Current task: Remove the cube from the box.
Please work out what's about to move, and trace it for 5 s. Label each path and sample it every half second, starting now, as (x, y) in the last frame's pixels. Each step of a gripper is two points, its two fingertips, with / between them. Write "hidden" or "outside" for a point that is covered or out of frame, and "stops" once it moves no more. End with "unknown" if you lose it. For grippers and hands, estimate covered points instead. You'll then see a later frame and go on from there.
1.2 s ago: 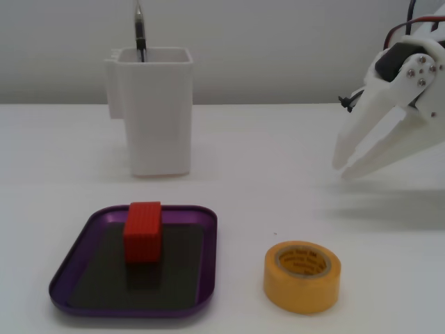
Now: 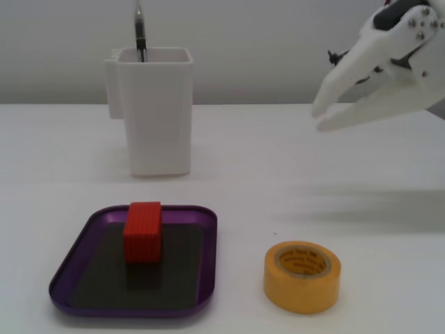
red block: (143, 232) (143, 232) (143, 232) (143, 232) (152, 232) (174, 157) (207, 93) (262, 149) (276, 197) (258, 202) (253, 203)
white robot gripper: (314, 115)/(319, 129) (215, 132)/(265, 157) (130, 158)/(213, 190) (96, 223)/(172, 241) (124, 230)/(173, 239) (150, 160)/(194, 169) (182, 100)/(226, 107) (238, 155)/(280, 150) (253, 196)/(293, 198) (233, 166)/(282, 178) (247, 95)/(301, 127)

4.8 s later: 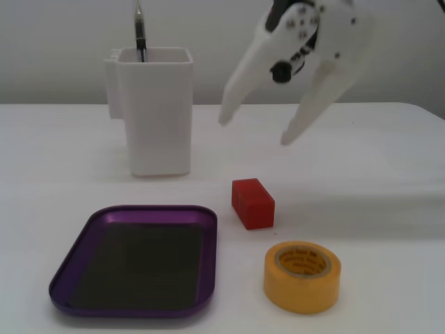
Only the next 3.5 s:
white robot gripper: (223, 124)/(284, 144) (283, 51)/(325, 102) (300, 117)/(344, 154) (316, 151)/(352, 177) (331, 162)/(355, 179) (339, 168)/(356, 180) stops

